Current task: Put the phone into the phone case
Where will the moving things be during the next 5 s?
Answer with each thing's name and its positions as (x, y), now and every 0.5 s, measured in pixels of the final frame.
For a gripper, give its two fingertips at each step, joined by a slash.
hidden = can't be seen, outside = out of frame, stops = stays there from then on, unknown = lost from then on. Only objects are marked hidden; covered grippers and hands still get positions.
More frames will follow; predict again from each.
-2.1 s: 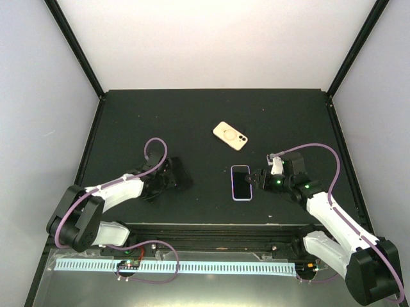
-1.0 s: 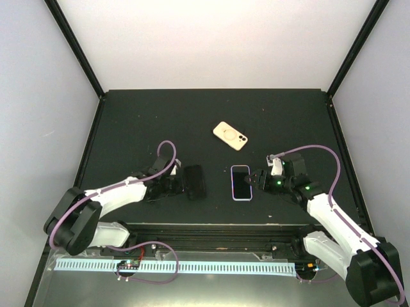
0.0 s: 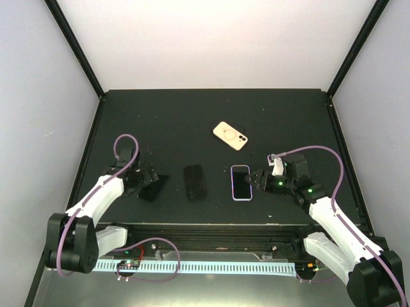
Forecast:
black phone: (154, 187) (154, 187) (160, 189) (163, 189) (163, 189) (163, 189) (163, 189) (166, 189) (173, 190) (177, 189) (179, 188)
left gripper: (157, 178)/(154, 171) (158, 183)/(156, 177) (164, 188)/(162, 182) (172, 182)/(170, 175) (175, 183)/(174, 176) (175, 182)/(175, 175) (173, 182)/(174, 175) (175, 184)/(174, 176) (178, 184)/(177, 177) (180, 185)/(179, 179) (181, 185)/(180, 180)
right gripper: (245, 180)/(247, 176) (245, 180)/(247, 176) (245, 180)/(246, 176) (245, 179)/(246, 176) (245, 179)/(246, 176) (245, 179)/(246, 176) (237, 182)/(238, 179) (223, 191)/(224, 188) (201, 198)/(202, 194) (188, 199)/(189, 195) (186, 200)/(186, 197)

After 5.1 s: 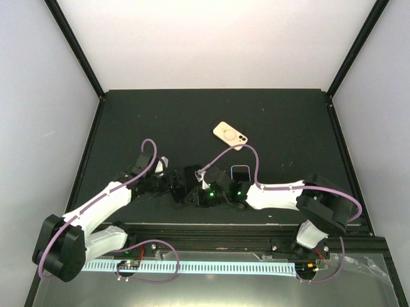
black phone: (179, 188) (181, 188) (184, 187) (190, 185) (197, 181) (194, 180) (192, 180) (192, 180) (196, 182) stops
left gripper: (181, 185)/(180, 180) (182, 181)/(180, 176) (182, 177)/(180, 172) (184, 175)/(182, 171) (186, 175)/(184, 170) (188, 178)/(186, 174) (189, 180)/(188, 176) (188, 181)/(187, 178) (190, 183)/(189, 180) stops
right gripper: (186, 200)/(186, 197) (189, 199)/(188, 196) (192, 197)/(192, 194) (197, 193)/(196, 191) (202, 190)/(201, 187) (201, 189)/(200, 187) (199, 189)/(199, 187) (200, 190)/(199, 187) (206, 188)/(205, 185) (208, 187)/(208, 183) (203, 183)/(202, 179)

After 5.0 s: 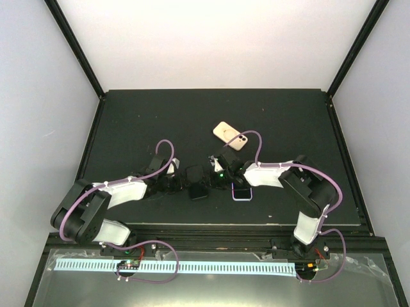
right gripper: (202, 182)/(201, 178) (199, 180)/(198, 176) (195, 177)/(195, 174) (197, 180)/(197, 176) (197, 183)/(196, 180) (199, 184)/(199, 181) (201, 185)/(201, 182) (201, 187)/(201, 185) (201, 188)/(201, 186) (201, 194)/(201, 192) (203, 197)/(203, 195)

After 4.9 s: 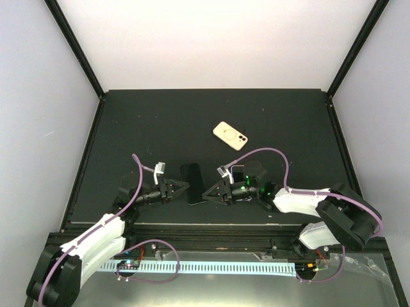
black phone case: (193, 184) (193, 183) (193, 178) (191, 170) (193, 172) (193, 174) (194, 176) (196, 178) (199, 181) stops
black phone: (193, 184) (193, 183) (193, 178) (191, 170) (193, 172) (193, 174) (194, 176) (196, 178) (199, 181) stops
right gripper: (202, 196)/(202, 194) (203, 198)/(203, 196) (202, 193)/(202, 191) (199, 186)/(199, 184) (200, 188)/(200, 186) (201, 189)/(201, 187) (202, 191)/(202, 189) (203, 188)/(203, 186) (203, 175)/(203, 173) (205, 170)/(205, 168) (206, 171)/(206, 169)

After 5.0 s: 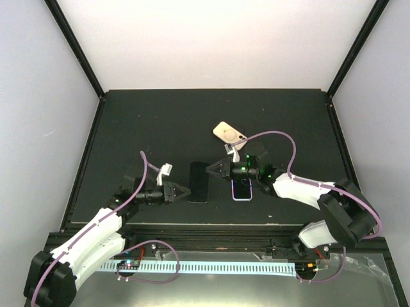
black phone case: (199, 182) (209, 194) (215, 193) stops
black phone: (199, 182) (209, 194) (215, 193) stops
cream phone case: (230, 136) (230, 136) (230, 136) (230, 136) (230, 136) (230, 136) (230, 136) (228, 138) (224, 144) (216, 152) (196, 156)
left gripper: (191, 193)/(191, 191) (190, 188)/(189, 185) (186, 188)/(185, 184) (185, 187)/(184, 183) (184, 185)/(183, 181) (185, 185)/(183, 181) (185, 185)/(184, 180) (185, 184)/(184, 180) (184, 182)/(183, 178) (186, 176)/(185, 173) (189, 168)/(188, 165)
right gripper: (206, 170)/(206, 168) (217, 180)/(217, 177) (221, 180)/(221, 175) (226, 156)/(226, 148) (229, 142)/(229, 134) (227, 140)/(225, 132) (229, 143)/(226, 136) (228, 148)/(225, 141) (226, 154)/(224, 149) (216, 164)/(216, 161) (200, 171)/(200, 168)

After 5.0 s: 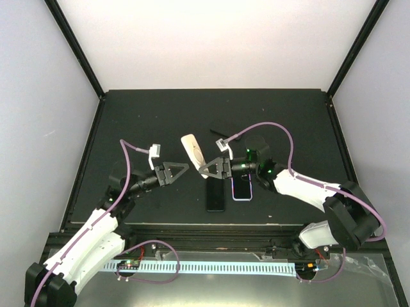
cream phone case: (195, 156) (187, 157) (186, 158) (186, 159) (185, 161) (183, 167) (179, 177) (178, 183) stops
left gripper: (189, 168)/(188, 165) (188, 166)/(187, 164) (187, 168)/(186, 166) (186, 167)/(185, 166) (186, 166)/(184, 164) (185, 171)/(184, 168) (185, 178)/(183, 175) (186, 182)/(184, 178) (189, 179)/(187, 174) (187, 169)/(184, 164) (183, 166)/(181, 161)
right gripper: (199, 171)/(199, 169) (191, 172)/(191, 170) (190, 173)/(190, 171) (190, 172)/(190, 170) (189, 175)/(189, 173) (200, 167)/(199, 163) (218, 152)/(218, 145) (231, 137)/(231, 130) (226, 121)/(228, 115) (222, 119)/(225, 113) (215, 118)/(218, 113)

